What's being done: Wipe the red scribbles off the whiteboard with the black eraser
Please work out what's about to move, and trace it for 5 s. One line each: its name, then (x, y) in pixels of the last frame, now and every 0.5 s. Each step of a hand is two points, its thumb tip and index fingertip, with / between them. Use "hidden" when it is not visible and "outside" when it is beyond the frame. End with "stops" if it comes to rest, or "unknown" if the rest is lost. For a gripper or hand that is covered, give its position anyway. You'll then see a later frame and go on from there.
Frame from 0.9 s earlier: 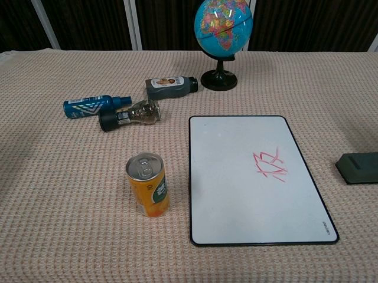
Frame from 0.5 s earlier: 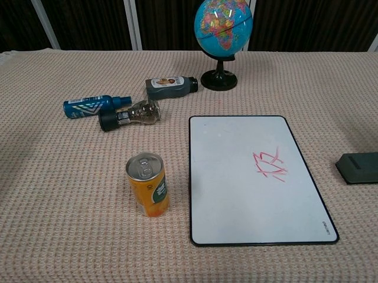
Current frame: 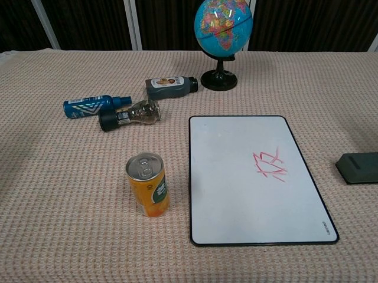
black whiteboard eraser: (370, 168) (370, 168) (370, 168) (370, 168) (370, 168) (370, 168) (370, 168) (363, 156) (325, 132) (269, 134) (268, 150)
five-fingered robot hand: outside outside outside (377, 174)/(366, 137) (377, 178)/(361, 141) (377, 180)/(362, 150) (377, 178)/(366, 157) (371, 166)/(358, 146) (332, 140)/(319, 121) (276, 141)/(264, 123) (274, 159)/(262, 139)

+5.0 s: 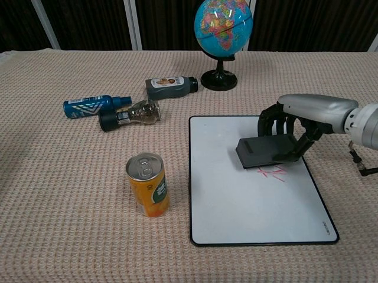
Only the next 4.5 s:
black whiteboard eraser: (268, 150) (270, 169) (269, 161) (264, 149) (261, 145) (278, 163) (315, 155) (356, 140) stops
five-fingered robot hand: (274, 159)/(262, 139) (276, 179)/(262, 157) (274, 171)/(262, 150) (269, 158)/(258, 138) (266, 153)/(257, 134) (284, 172)/(272, 151) (322, 164)/(308, 143) (361, 147)/(351, 130) (374, 149)/(347, 95) outside

